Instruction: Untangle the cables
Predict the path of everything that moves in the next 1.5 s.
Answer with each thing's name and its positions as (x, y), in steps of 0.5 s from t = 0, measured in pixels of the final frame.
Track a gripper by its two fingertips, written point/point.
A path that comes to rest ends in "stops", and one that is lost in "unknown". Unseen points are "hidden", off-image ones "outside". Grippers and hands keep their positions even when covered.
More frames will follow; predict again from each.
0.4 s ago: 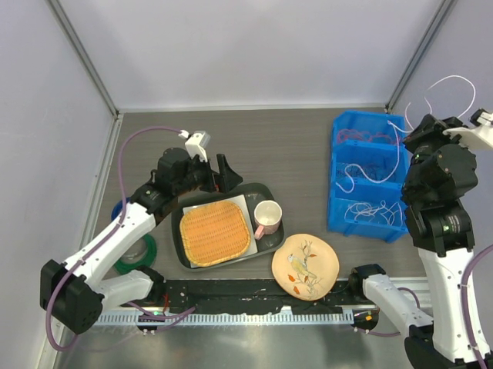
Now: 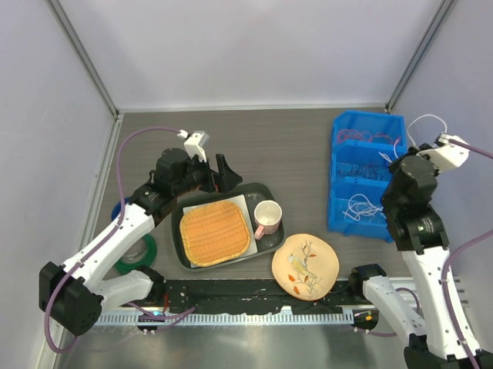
white cable: (387, 173) (368, 197) (360, 205) (357, 208)
robot's right gripper: (412, 151)/(413, 151) (390, 187)/(390, 187) (367, 200)/(383, 212) (352, 171)/(377, 185)

